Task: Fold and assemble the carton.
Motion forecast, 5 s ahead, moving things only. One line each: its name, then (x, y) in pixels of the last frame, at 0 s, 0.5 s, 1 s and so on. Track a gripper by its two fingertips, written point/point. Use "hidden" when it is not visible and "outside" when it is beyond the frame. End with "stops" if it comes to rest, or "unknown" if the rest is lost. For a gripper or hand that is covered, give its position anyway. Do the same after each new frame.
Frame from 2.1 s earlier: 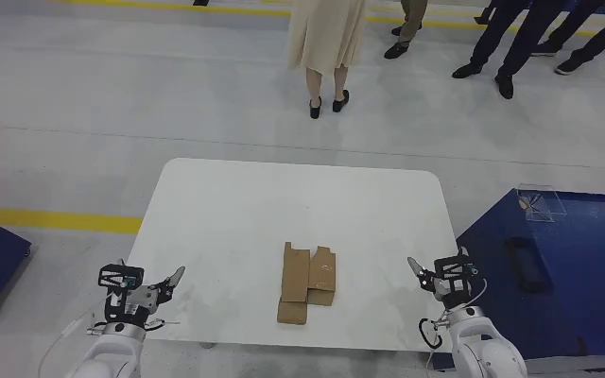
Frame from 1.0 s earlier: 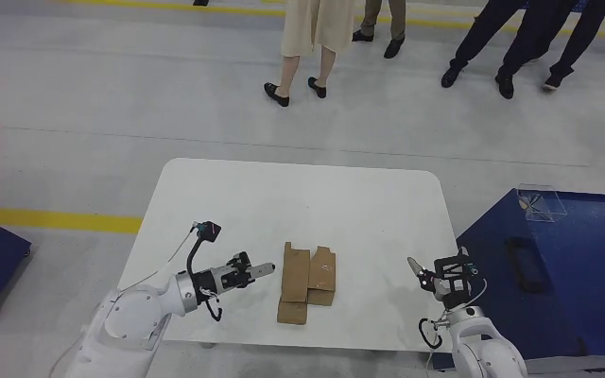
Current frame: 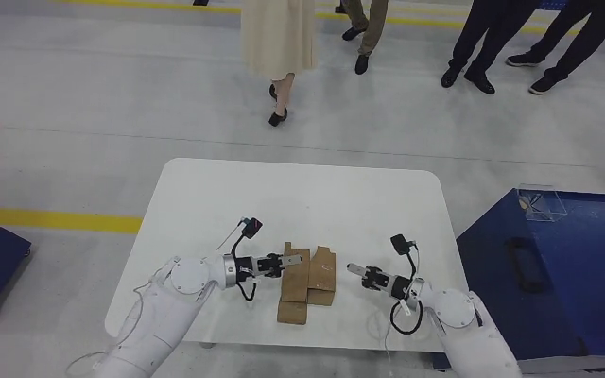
brown cardboard carton: (306, 281) (306, 281) (300, 281) (299, 282) (302, 282) (306, 281) (311, 281) (310, 252) (325, 254) (339, 257) (362, 257)
robot's left gripper: (283, 265)/(301, 258) (282, 268)/(300, 259) (282, 259)/(294, 251) (272, 268)/(287, 259) (270, 282)/(292, 273) (286, 281)/(299, 272) (297, 280)/(302, 276) (301, 252)/(301, 252) (317, 271)/(317, 271) (320, 270)/(319, 269) (267, 261)/(274, 251)
robot's right gripper: (348, 266)/(364, 276) (329, 269)/(345, 284) (315, 273)/(328, 282) (329, 258)/(342, 264) (324, 265)/(346, 272) (322, 264)/(344, 274) (321, 264)/(341, 275) (363, 241)/(362, 256) (362, 258)/(344, 275) (353, 263)/(353, 263) (369, 262)/(369, 261)

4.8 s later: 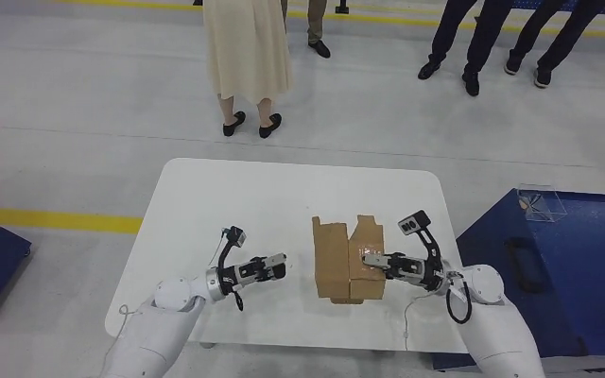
brown cardboard carton: (348, 258) (384, 255) (421, 252) (458, 249) (428, 243) (399, 237) (373, 237) (361, 225) (352, 210) (307, 234) (342, 267)
robot's left gripper: (285, 264)/(284, 256) (268, 262)/(274, 251) stops
robot's right gripper: (361, 259)/(361, 259) (371, 270)/(371, 269) (371, 268)/(370, 267) (446, 236)/(445, 237) (375, 232)/(375, 232) (437, 247)/(436, 247) (386, 255)/(385, 255) (402, 252)/(402, 251) (374, 222)/(375, 221) (328, 256)/(328, 256) (368, 272)/(369, 271)

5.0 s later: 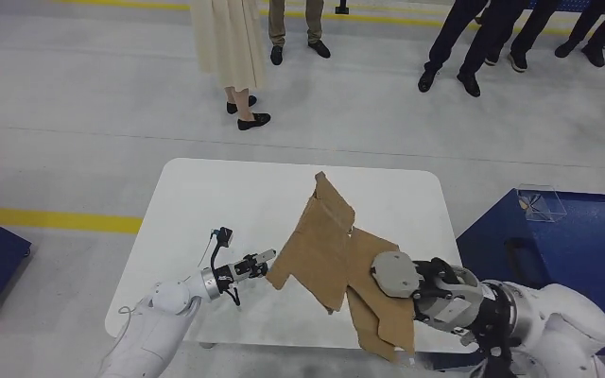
brown cardboard carton: (342, 267) (352, 276) (330, 283) (388, 251) (367, 251) (348, 256) (320, 285) (306, 294) (296, 264) (299, 264) (302, 263)
robot's left gripper: (268, 262)/(274, 251) (268, 262)/(274, 251) (268, 262)/(274, 251) (268, 262)/(274, 251) (268, 262)/(274, 251) (258, 243)/(252, 226) (279, 282)/(260, 255) (290, 286)/(289, 284) (281, 240)/(281, 240) (298, 244)/(298, 243) (297, 243)/(297, 242)
robot's right gripper: (368, 272)/(369, 271) (364, 301)/(364, 300) (346, 300)/(346, 299) (415, 234)/(414, 235) (415, 222)/(414, 222) (366, 259)/(365, 259) (333, 285)/(332, 285) (315, 292)/(315, 293) (364, 278)/(328, 274) (354, 296)/(334, 263) (327, 288)/(321, 276)

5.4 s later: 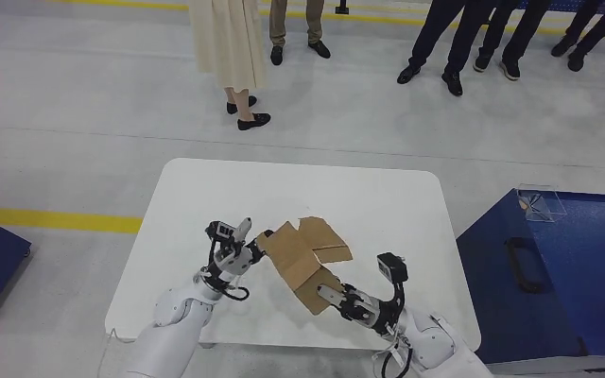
brown cardboard carton: (304, 263) (293, 301) (289, 327) (292, 327) (304, 318) (314, 325) (310, 333) (310, 326) (306, 311) (305, 289) (315, 260)
robot's left gripper: (279, 235)/(248, 219) (259, 225)/(227, 204) (294, 270)/(274, 242) (292, 292)/(276, 258) (258, 258)/(254, 248) (251, 285)/(280, 302) (264, 304)/(292, 322) (286, 316)/(287, 316) (293, 288)/(293, 288) (297, 265)/(297, 265) (309, 273)/(309, 273)
robot's right gripper: (317, 287)/(317, 286) (308, 320)/(308, 320) (305, 347)/(305, 346) (306, 346)/(306, 346) (319, 333)/(319, 333) (334, 342)/(334, 341) (327, 347)/(327, 347) (327, 342)/(327, 342) (360, 294)/(358, 277) (372, 273)/(378, 259) (363, 270)/(379, 259)

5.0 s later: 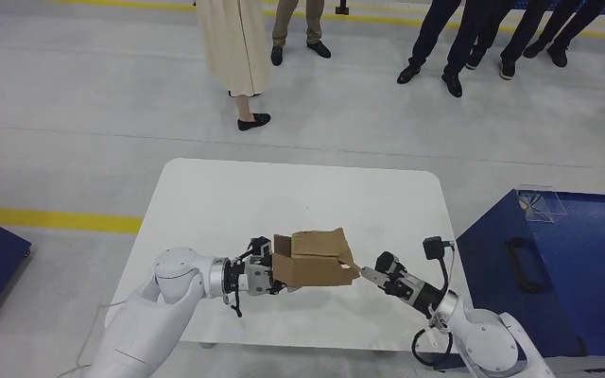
brown cardboard carton: (315, 260) (318, 260) (319, 259) (318, 257) (321, 262) (326, 272) (328, 280) (327, 279) (325, 275) (323, 266) (322, 259)
robot's left gripper: (309, 273)/(309, 273) (315, 280)/(315, 280) (317, 279)/(317, 279) (316, 274)/(316, 274) (317, 276)/(317, 275) (321, 294)/(321, 294) (321, 300)/(321, 299) (324, 299)/(324, 299) (323, 298)/(323, 297) (314, 275)/(314, 275) (322, 277)/(322, 277)
robot's right gripper: (363, 270)/(379, 259) (358, 272)/(381, 258) (333, 293)/(359, 274) (350, 282)/(373, 258) (347, 275)/(371, 254) (349, 270)/(374, 255) (361, 260)/(384, 247) (347, 275)/(370, 257) (342, 274)/(365, 257) (366, 269)/(387, 253) (353, 270)/(377, 254)

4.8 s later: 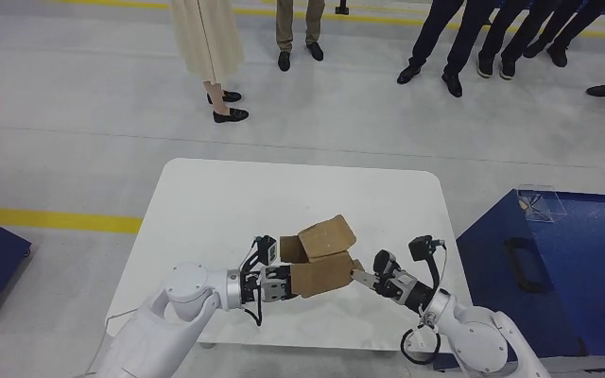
brown cardboard carton: (320, 258) (326, 265) (331, 274) (329, 270) (326, 264) (319, 257) (318, 257) (321, 261) (323, 263) (325, 265) (329, 265)
robot's right gripper: (352, 273)/(377, 257) (366, 260)/(387, 246) (346, 267)/(371, 251) (346, 268)/(370, 252) (354, 261)/(377, 247) (361, 269)/(385, 256) (339, 266)/(365, 250) (350, 245)/(383, 232) (346, 237)/(392, 221) (340, 246)/(386, 226) (330, 257)/(376, 235)

